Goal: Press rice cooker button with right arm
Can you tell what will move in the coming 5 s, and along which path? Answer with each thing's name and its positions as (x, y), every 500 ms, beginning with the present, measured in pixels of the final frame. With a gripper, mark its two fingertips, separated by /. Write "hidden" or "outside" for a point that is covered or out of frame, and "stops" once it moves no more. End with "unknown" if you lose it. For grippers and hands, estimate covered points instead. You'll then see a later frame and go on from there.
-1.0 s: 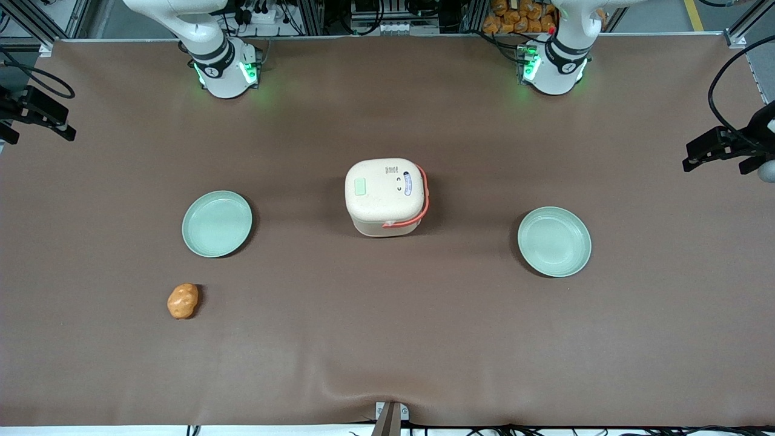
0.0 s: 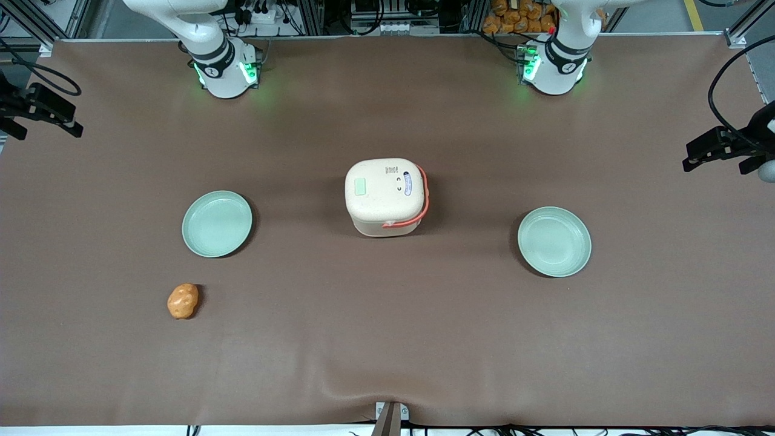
white rice cooker lid: (385, 189) (385, 189) (385, 189) (385, 189) (385, 189) (385, 189) (385, 189) (385, 189) (385, 189) (386, 184) (402, 177)
gripper: (28, 136)/(80, 134) (65, 131)/(117, 129) (156, 131)/(206, 130) (262, 155)/(284, 155) (324, 166)/(325, 166) (356, 180)/(356, 180) (357, 184)/(357, 184) (360, 184)/(360, 184) (362, 187)/(362, 187) (352, 180)/(353, 179) (271, 143)/(299, 144)

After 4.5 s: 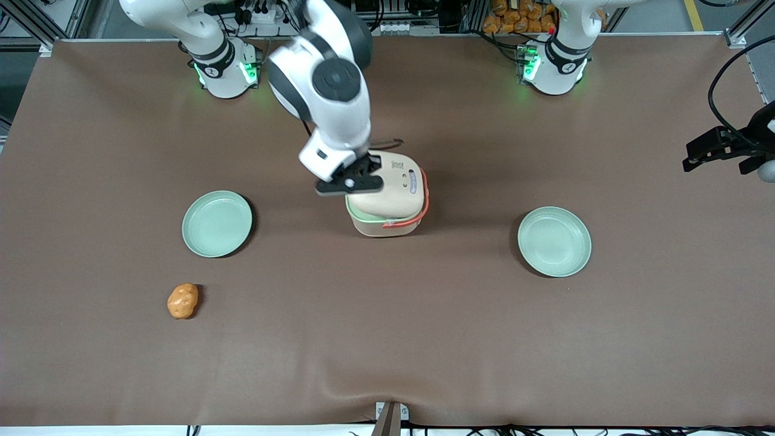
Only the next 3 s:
white rice cooker lid: (386, 184) (402, 177) (418, 171) stops
gripper: (352, 180)/(353, 179) (271, 143)/(299, 144) (163, 132)/(213, 141) (101, 132)/(152, 139) (36, 131)/(90, 133) (31, 123)/(85, 123) (44, 116)/(95, 117)

